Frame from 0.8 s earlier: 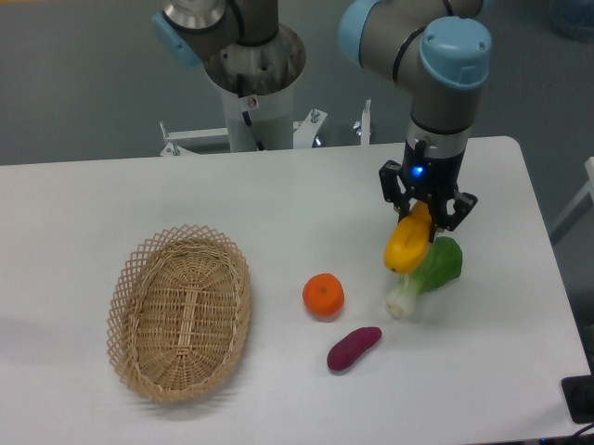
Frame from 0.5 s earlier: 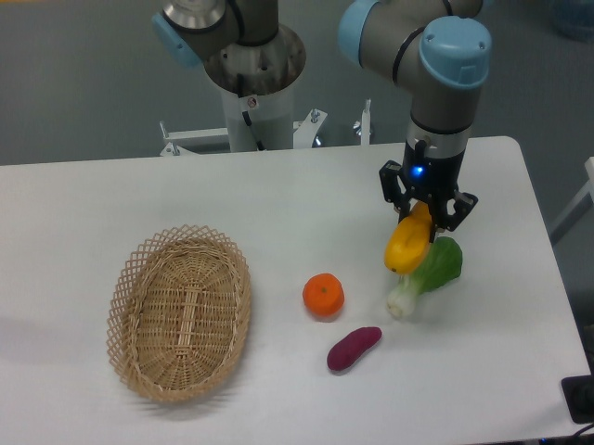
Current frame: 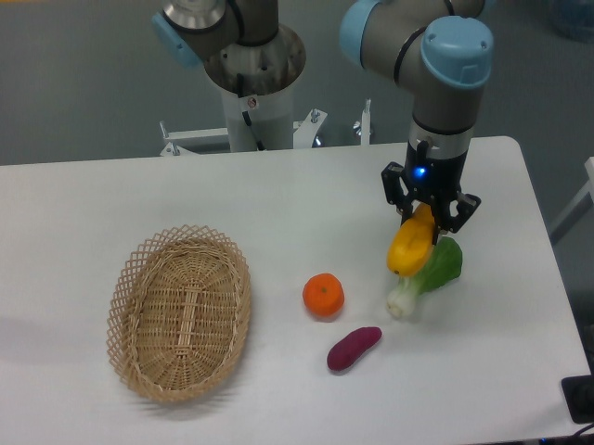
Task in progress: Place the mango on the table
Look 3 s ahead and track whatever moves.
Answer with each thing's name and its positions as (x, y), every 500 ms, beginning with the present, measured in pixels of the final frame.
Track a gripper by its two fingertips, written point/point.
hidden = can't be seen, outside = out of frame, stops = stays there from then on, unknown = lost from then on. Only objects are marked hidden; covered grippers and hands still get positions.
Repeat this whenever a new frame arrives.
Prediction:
yellow mango: (412, 242) (421, 261) (422, 299) (423, 337) (420, 358) stops
gripper: (431, 238)/(410, 228) (440, 258)/(420, 249) (460, 304)/(440, 295) (453, 351)/(435, 339) (437, 353)/(419, 341) (451, 359)/(411, 333) (484, 352)/(432, 326)

